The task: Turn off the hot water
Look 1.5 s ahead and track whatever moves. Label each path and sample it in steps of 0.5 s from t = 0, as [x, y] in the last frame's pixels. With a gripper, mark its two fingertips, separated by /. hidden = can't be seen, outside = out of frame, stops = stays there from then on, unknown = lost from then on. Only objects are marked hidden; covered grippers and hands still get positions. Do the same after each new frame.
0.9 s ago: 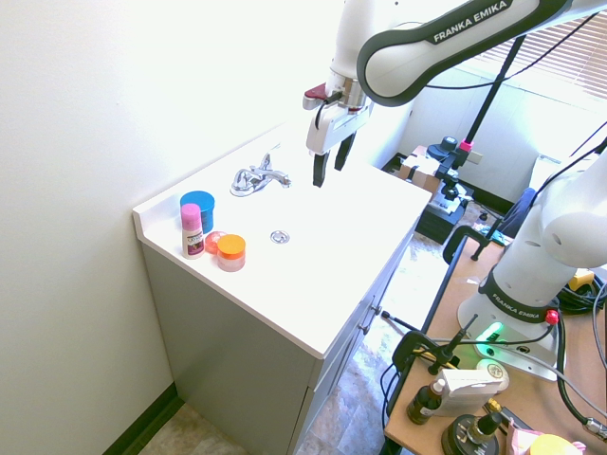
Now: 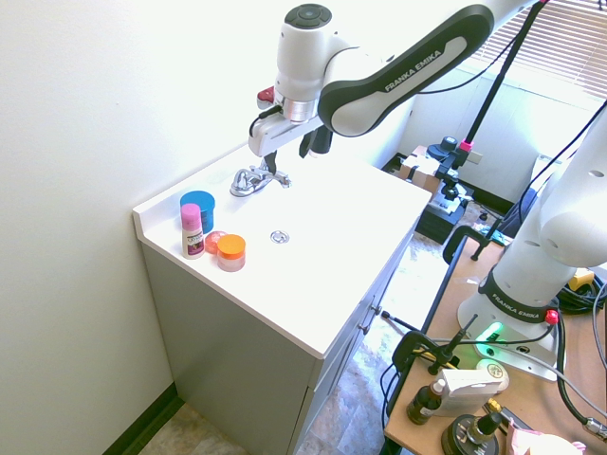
robot gripper: [273, 173]/[303, 157] [261, 174]/[289, 158] [248, 179]/[278, 165] [232, 180]/[263, 166]

